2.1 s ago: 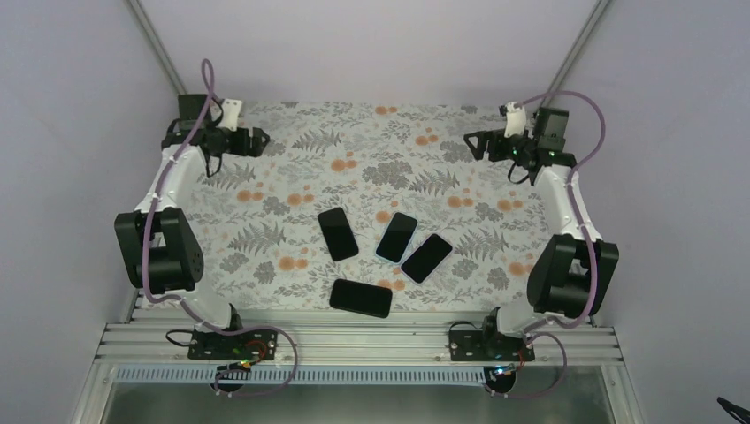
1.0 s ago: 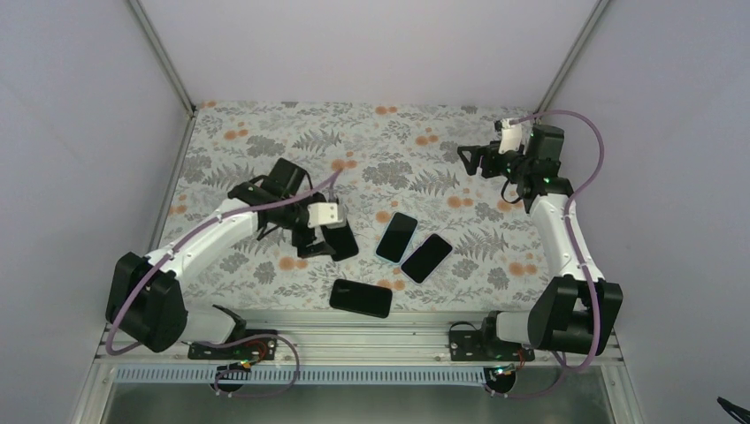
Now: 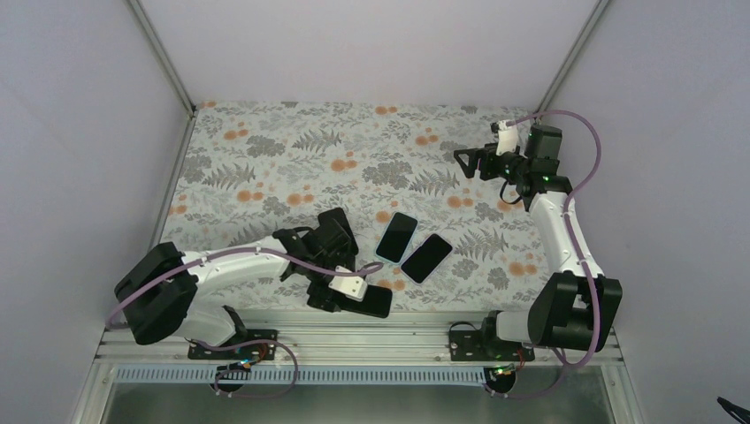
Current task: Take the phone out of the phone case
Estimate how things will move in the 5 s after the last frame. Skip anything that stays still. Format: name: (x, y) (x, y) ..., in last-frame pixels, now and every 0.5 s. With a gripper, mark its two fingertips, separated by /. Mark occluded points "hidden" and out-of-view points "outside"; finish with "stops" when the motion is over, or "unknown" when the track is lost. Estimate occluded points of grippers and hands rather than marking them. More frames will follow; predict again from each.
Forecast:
black-screened phone with magenta edge: (361, 298) (361, 298) (362, 299) (365, 288) (366, 275) (363, 270) (360, 264) (363, 247) (371, 210) (379, 172) (384, 124)
black phone case: (361, 298) (361, 298) (362, 299) (365, 288) (366, 275) (363, 270) (360, 264) (363, 247) (371, 210) (379, 172) (384, 124)
robot's left gripper: (354, 274)/(339, 310) (357, 279)/(342, 314) (354, 282)/(343, 311) (358, 271)/(347, 301) (357, 248)/(342, 278) (356, 237)/(337, 263) (355, 239)/(333, 263) (355, 238)/(332, 260) (356, 198)/(336, 234) (341, 117)/(345, 164) (322, 75)/(346, 114)
robot's right gripper: (455, 153)/(484, 147) (454, 154)/(483, 147) (454, 155)/(482, 148) (453, 155)/(481, 149) (433, 167)/(456, 160) (383, 218)/(396, 205) (361, 258)/(365, 249) (358, 259)/(358, 258) (367, 236)/(367, 235) (383, 171)/(383, 170) (392, 110)/(392, 108)

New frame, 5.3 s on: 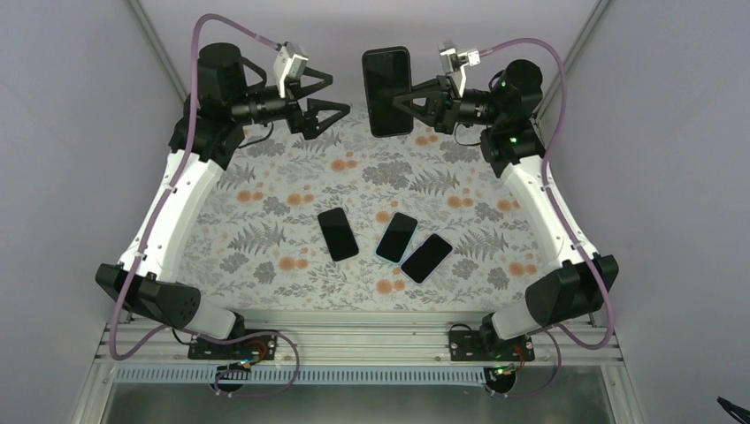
black-screened phone with magenta edge: (388, 91) (386, 104) (386, 114) (388, 117) (387, 131) (386, 136) (386, 140) (388, 141) (392, 140) stops
black phone case: (388, 91) (386, 104) (386, 114) (388, 117) (387, 131) (386, 136) (386, 140) (388, 141) (392, 140) stops
robot's left gripper: (332, 80)/(348, 109) (365, 125)/(366, 145) (379, 130)/(380, 141) (382, 137)/(382, 139) (378, 153)/(378, 155) (376, 156)/(376, 158) (375, 157)/(376, 160) (364, 153)/(363, 165) (363, 158)/(362, 170) (370, 162)/(368, 173) (370, 163)/(370, 171)
robot's right gripper: (395, 98)/(395, 97) (391, 115)/(391, 115) (391, 120)/(391, 119) (393, 119)/(393, 118) (391, 120)/(391, 117) (391, 131)/(392, 128) (391, 134)/(391, 132) (394, 132)/(394, 131) (398, 132)/(398, 132) stops

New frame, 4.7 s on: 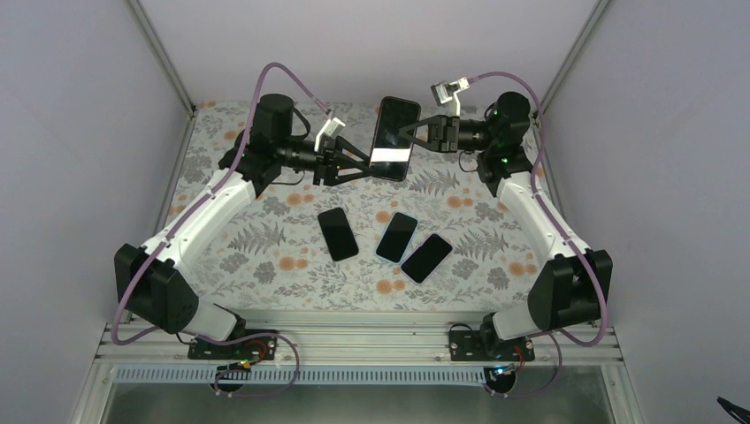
black-screened phone with magenta edge: (395, 138) (396, 138) (398, 137) (398, 138) (398, 139) (400, 139) (399, 140) (396, 141) (393, 143) (386, 146) (380, 150)
black phone case: (395, 138) (396, 138) (398, 137) (398, 138) (398, 139) (400, 139) (399, 140) (396, 141) (393, 143) (386, 146) (380, 150)
robot's right gripper: (400, 131)/(400, 131) (401, 131)/(400, 131) (402, 131)/(402, 131) (403, 132)/(403, 132) (404, 134)/(403, 134) (404, 134)/(404, 134) (404, 135)/(403, 135) (401, 136)/(400, 136) (397, 137)/(397, 137) (388, 142)/(387, 142) (382, 147)/(382, 147)

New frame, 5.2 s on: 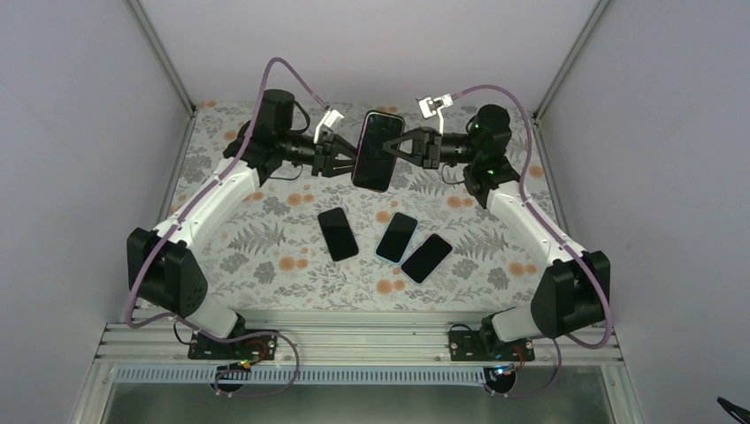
black-screened phone with magenta edge: (379, 151) (377, 152) (376, 148) (369, 140) (358, 136) (349, 138) (346, 143) (346, 147) stops
black phone case: (379, 151) (377, 152) (376, 148) (369, 140) (358, 136) (349, 138) (346, 143) (346, 147) stops
robot's left gripper: (367, 159)/(367, 164) (370, 163)/(370, 165) (367, 161)/(367, 163) (360, 151)/(361, 151) (354, 145)/(355, 145) (343, 149)/(345, 147) stops
robot's right gripper: (381, 148)/(380, 148) (379, 151)/(379, 150) (377, 149)/(376, 149) (383, 148)/(381, 148) (380, 134)/(393, 124) (347, 151)/(371, 128) (340, 167)/(361, 141) (346, 162)/(365, 138) (344, 160)/(362, 136) (344, 154)/(356, 137) (349, 149)/(350, 148)

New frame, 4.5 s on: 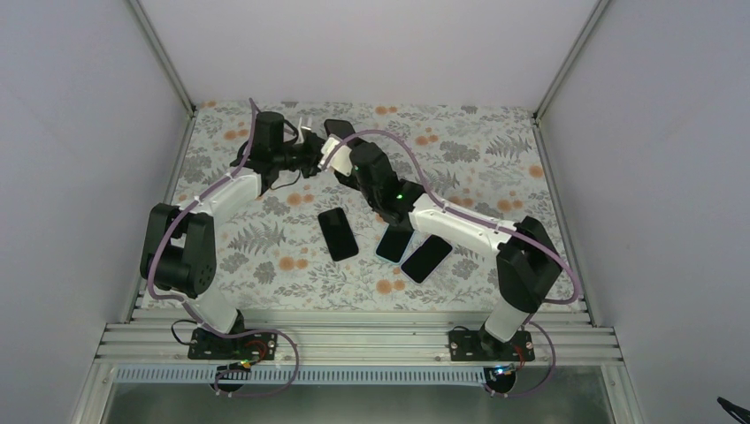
black-screened phone with magenta edge: (346, 150) (346, 152) (347, 152) (348, 149) (371, 132) (401, 113) (414, 104) (414, 104) (414, 104) (413, 106) (402, 107)
black phone case: (345, 150) (345, 152) (345, 153) (347, 151) (349, 154) (352, 160) (355, 165) (355, 171) stops
robot's left gripper: (343, 153)/(345, 151) (344, 152)/(345, 150) (347, 154)/(349, 152) (347, 154)/(349, 152) (337, 165)/(339, 163) (347, 161)/(349, 159) (350, 175)/(352, 174) (349, 184)/(351, 183) (346, 184)/(350, 182) (332, 181)/(347, 176) (322, 130)/(343, 124)
robot's right gripper: (344, 154)/(356, 137) (349, 149)/(350, 148) (355, 150)/(356, 148) (357, 147)/(358, 146) (410, 103)/(412, 102) (421, 110)/(422, 110) (421, 113)/(423, 112) (422, 112)/(424, 112) (421, 113)/(423, 112) (421, 115)/(423, 114) (413, 117)/(414, 116)

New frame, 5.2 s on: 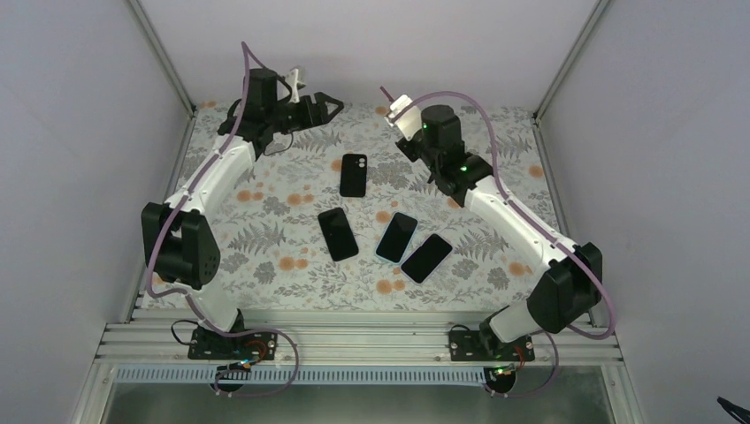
black-screened phone with magenta edge: (397, 107) (387, 112) (376, 119) (371, 127) (368, 133) (365, 136) (357, 138) (355, 145) (360, 156) (373, 166) (375, 169)
robot's left gripper: (323, 112)/(343, 106) (337, 114)/(351, 102) (341, 122)/(352, 108) (346, 127)/(355, 115) (352, 129)/(356, 123) (354, 129)/(355, 127) (345, 129)/(346, 128) (345, 132)/(346, 132) (349, 141)/(349, 142) (369, 153)/(369, 154) (369, 152)/(369, 156)
robot's right gripper: (406, 118)/(408, 117) (391, 120)/(392, 119) (377, 133)/(378, 131) (372, 142)/(372, 141) (368, 152)/(368, 151) (365, 162)/(367, 152) (349, 175)/(364, 142) (352, 180)/(373, 143) (386, 161)/(398, 142) (385, 169)/(388, 163) (383, 173)/(383, 172)

